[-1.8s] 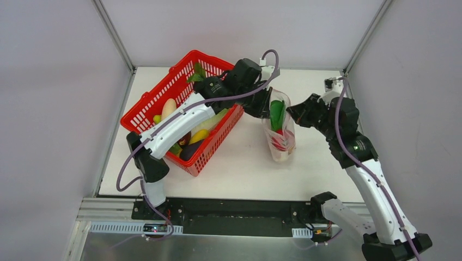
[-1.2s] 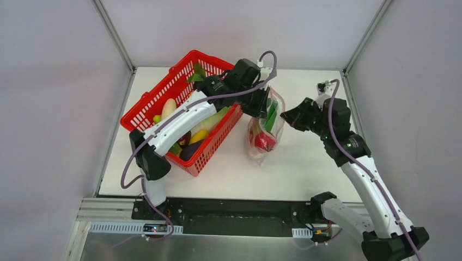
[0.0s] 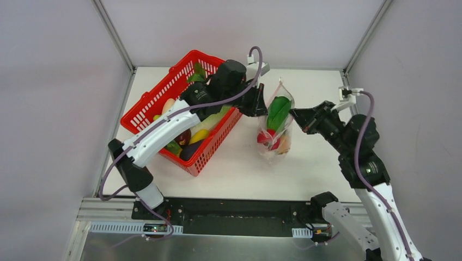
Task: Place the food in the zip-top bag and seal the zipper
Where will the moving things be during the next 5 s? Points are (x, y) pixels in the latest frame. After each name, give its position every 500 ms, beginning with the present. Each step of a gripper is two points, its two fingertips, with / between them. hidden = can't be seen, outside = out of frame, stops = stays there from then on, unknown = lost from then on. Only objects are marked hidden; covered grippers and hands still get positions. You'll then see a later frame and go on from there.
clear zip-top bag: (276, 123) (272, 128) (288, 140) (284, 140) stops
green leafy vegetable: (279, 115) (275, 120) (284, 129) (282, 128) (282, 128) (282, 128) (282, 128) stops
red tomato: (268, 139) (264, 143) (280, 153) (276, 152) stops
orange toy food: (283, 145) (276, 149) (301, 160) (294, 159) stops
robot's left gripper: (268, 112)/(268, 112) (267, 118)/(267, 118) (254, 114)/(264, 118) (242, 105)/(260, 113) (212, 99)/(233, 106) (173, 105)/(197, 105) (175, 118)/(196, 118) (179, 121)/(199, 121) (180, 115)/(199, 116) (188, 131)/(206, 135) (184, 102)/(203, 105)

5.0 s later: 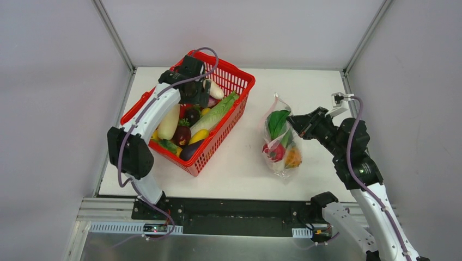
dark round fruit: (192, 116) (192, 117) (191, 118) (191, 105) (225, 111) (259, 118) (269, 124) (272, 127) (279, 131) stops
robot's left gripper: (185, 103)/(203, 106) (188, 113)/(199, 115) (187, 114)/(199, 115) (185, 103)/(198, 103) (215, 101)/(226, 104) (258, 111)/(267, 116) (269, 116)/(277, 121) (268, 120)/(277, 125) (262, 119)/(275, 129) (240, 114)/(254, 123) (252, 124)/(263, 130)

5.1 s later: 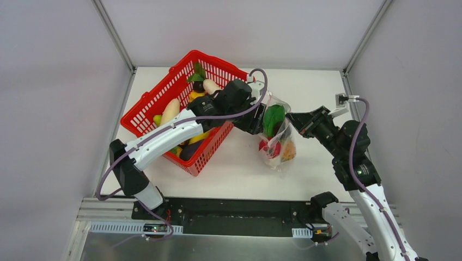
clear zip-top bag: (277, 133) (273, 127) (279, 124) (275, 122) (281, 122) (280, 126) (277, 131) stops
green leafy vegetable: (274, 121) (272, 118) (278, 116) (273, 114) (281, 112) (279, 115) (276, 119) stops
red tomato: (270, 148) (267, 144) (275, 142) (270, 141) (280, 141) (277, 144) (274, 147) stops
orange toy food: (288, 151) (276, 150) (286, 149) hidden (297, 142) (294, 145) (290, 149) stops
dark round fruit: (282, 130) (282, 128) (287, 128) (281, 126) (289, 124) (288, 127) (286, 131) stops
robot's left gripper: (253, 125)/(262, 130) (263, 116)/(263, 116) (267, 113)/(267, 113) (264, 113)/(264, 113) (263, 111)/(263, 111) (246, 107)/(263, 113) (217, 91)/(239, 98) (195, 89)/(216, 87) (203, 87)/(217, 79) (203, 85)/(212, 76) (203, 90)/(212, 81)
robot's right gripper: (287, 114)/(287, 114) (289, 114)/(289, 114) (294, 109)/(294, 109) (294, 108)/(294, 108) (294, 104)/(294, 104) (292, 110)/(292, 110) stops

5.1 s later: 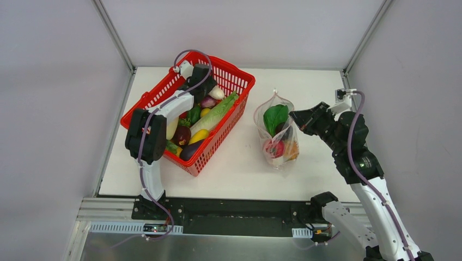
white radish with green leaves: (211, 87) (209, 84) (206, 85) (203, 88) (194, 109) (195, 112) stops
robot's left gripper: (204, 89)/(211, 82) (200, 82)/(208, 77) (195, 83)/(204, 78) (197, 83)/(207, 81) (178, 106)/(197, 104) (190, 78)/(210, 79) (191, 84)/(208, 81) (191, 83)/(205, 79) (192, 88)/(205, 82) stops

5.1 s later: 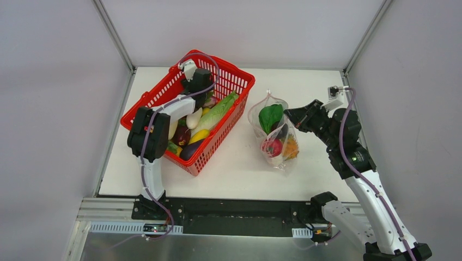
clear zip-top bag: (274, 130) (274, 131) (273, 133) (272, 134) (273, 135) (274, 135) (274, 135) (275, 134) (279, 133) (285, 131) (283, 134)
green leafy vegetable: (271, 119) (271, 120) (268, 122) (266, 123) (267, 122) (268, 121) (269, 121) (269, 120) (276, 119) (290, 117) (283, 119)
dark round fruit: (280, 131) (280, 132) (278, 132) (276, 133) (277, 133) (277, 133) (277, 133) (279, 133) (284, 134) (292, 136) (291, 135)
dark purple plum: hidden hidden (221, 91) (244, 106) (253, 118) (262, 130) (263, 133) (263, 134) (268, 131) (278, 124) (274, 128)
robot's left gripper: (195, 89)/(206, 83) (194, 85)/(206, 80) (208, 86)/(221, 86) (247, 109)/(257, 117) (252, 125)/(260, 135) (258, 123)/(267, 133) (251, 122)/(264, 136) (237, 121)/(254, 129) (255, 125)/(255, 125) (276, 112)/(276, 112) (266, 115)/(266, 115)
robot's right gripper: (286, 111)/(286, 111) (287, 113)/(287, 113) (285, 115)/(285, 115) (279, 117)/(279, 117) (280, 115)/(280, 115) (281, 116)/(281, 116) (281, 115)/(281, 115) (283, 114)/(283, 114) (285, 115)/(285, 115) (302, 117)/(302, 117) (290, 114)/(290, 114)

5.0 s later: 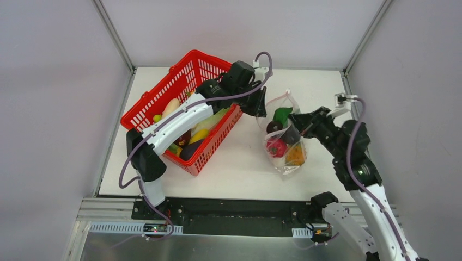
clear zip-top bag: (283, 134) (270, 128) (271, 130) (269, 129) (269, 129) (268, 129) stops
green leafy vegetable: (283, 119) (274, 114) (265, 117) (263, 117) (263, 117) (262, 117) (260, 117) stops
red tomato: (276, 147) (261, 140) (266, 146) (264, 146) (264, 146) (264, 146) (264, 146) stops
orange toy food: (295, 154) (274, 149) stops
dark round fruit: (291, 135) (278, 130) (278, 132) (276, 131) (276, 131) (276, 131) stops
dark purple plum: (274, 128) (268, 124) (263, 131) (263, 130) (262, 130) (261, 130) (260, 130) stops
robot's left gripper: (266, 115)/(266, 115) (267, 113)/(267, 113) (246, 108)/(263, 115) (215, 106)/(236, 113) (195, 107)/(217, 109) (192, 109)/(214, 110) (190, 112)/(212, 112) (179, 104)/(202, 105) (182, 104)/(201, 109) (190, 109)/(200, 113) (196, 102)/(205, 104)

